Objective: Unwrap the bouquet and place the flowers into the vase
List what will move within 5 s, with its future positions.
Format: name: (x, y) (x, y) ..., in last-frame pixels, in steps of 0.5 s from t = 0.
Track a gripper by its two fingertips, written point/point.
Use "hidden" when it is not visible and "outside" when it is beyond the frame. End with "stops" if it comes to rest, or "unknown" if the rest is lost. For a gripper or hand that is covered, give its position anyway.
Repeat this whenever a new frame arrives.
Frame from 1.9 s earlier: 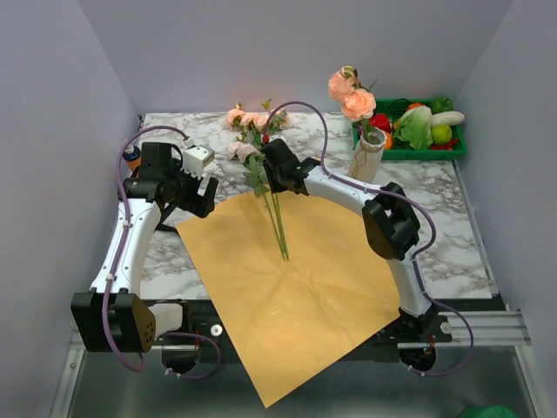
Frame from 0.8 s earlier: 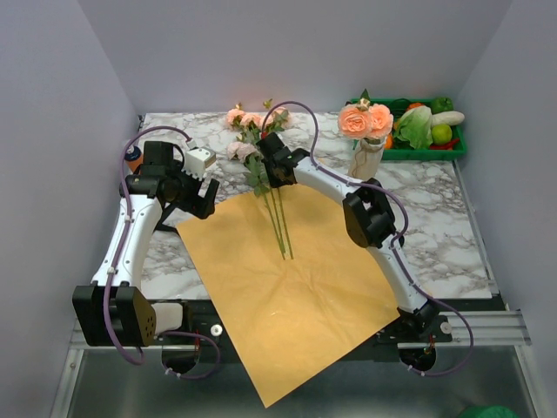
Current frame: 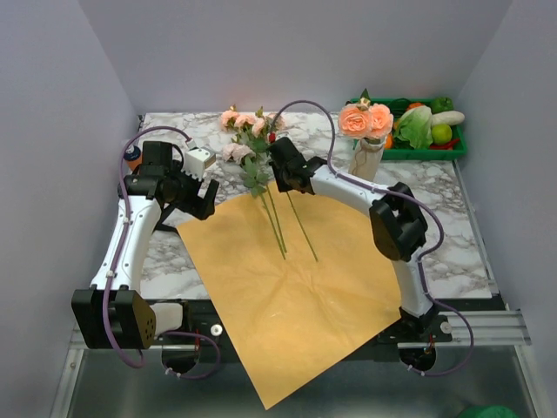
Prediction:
peach rose stem with bud: (278, 166) (250, 91) (377, 44) (433, 53) (437, 59) (430, 63) (426, 68) (422, 73) stops
robot's left gripper: (190, 197)/(214, 211) (191, 197)/(215, 210) (192, 195)/(216, 209) (193, 194)/(217, 207) (195, 190)/(218, 203) (196, 190)/(218, 203) (196, 191)/(218, 205) (196, 190)/(218, 204) (197, 190)/(219, 203) (197, 190)/(220, 202) (189, 184)/(214, 193)
robot's right gripper: (283, 184)/(283, 184) (267, 131)/(267, 131) (375, 34)/(375, 34) (482, 27)/(482, 27) (444, 36)/(444, 36) (431, 37)/(431, 37) (417, 59)/(417, 59) (398, 81)/(419, 82) (362, 111)/(388, 106) (263, 158)/(283, 142) (260, 200)/(276, 189)

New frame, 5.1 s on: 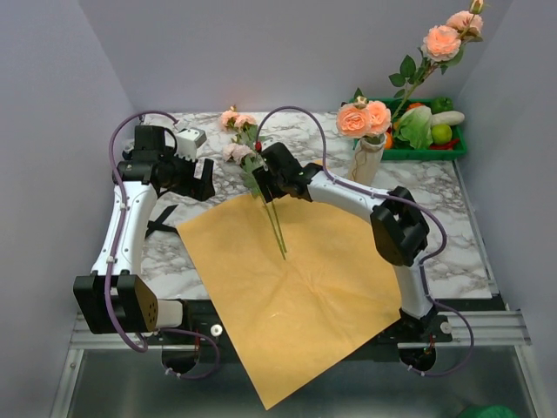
peach rose stem with bud: (255, 167) (255, 167) (255, 167) (257, 160) (259, 153) (261, 145) (328, 116) (396, 87) (435, 69) (430, 67) (425, 65)
robot's right gripper: (264, 195)/(281, 186) (260, 179)/(269, 176) (266, 184)/(276, 180) (265, 184)/(273, 180) (269, 185)/(269, 185) (273, 160)/(273, 160) (267, 117)/(267, 117) (380, 64)/(380, 64) (434, 67)/(434, 67) (436, 59)/(436, 59) (428, 58)/(428, 58)

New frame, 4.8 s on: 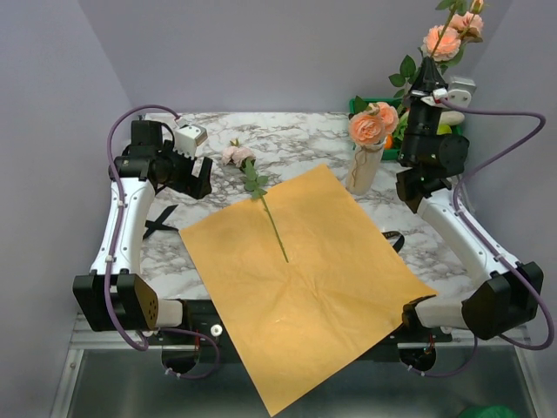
peach rose stem with bud: (426, 65) (423, 66) (432, 80) (443, 97) stops
pale pink rose stem: (255, 190) (255, 190) (255, 190) (255, 190) (255, 190) (255, 190) (255, 190) (254, 190) (252, 190) (246, 181) (261, 101)
robot's right gripper: (430, 56)/(430, 56) (419, 69)/(419, 69) (409, 87)/(412, 87) (387, 97)/(415, 97) (361, 130)/(391, 121) (261, 198)/(281, 180) (257, 210)/(272, 200) (254, 208)/(267, 200) (258, 208)/(263, 205) (258, 201)/(258, 201) (250, 117)/(250, 117)

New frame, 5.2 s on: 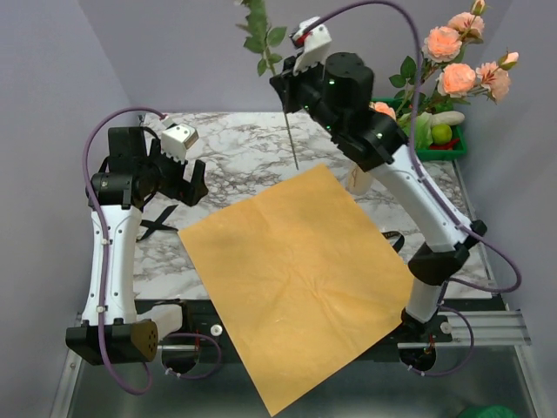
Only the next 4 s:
pale pink rose stem: (271, 61) (401, 46) (435, 57) (436, 59) (415, 71) (385, 98) stops
short orange rose stem: (369, 126) (369, 126) (369, 126) (369, 126) (367, 125) (357, 118) stops
robot's right gripper: (273, 79)/(273, 79) (410, 48)/(410, 48) (426, 68)/(426, 68) (431, 63)/(431, 63) (411, 76)/(411, 76) (386, 89)/(418, 88) (388, 117)/(424, 111) (373, 174)/(402, 168) (372, 177)/(400, 172)

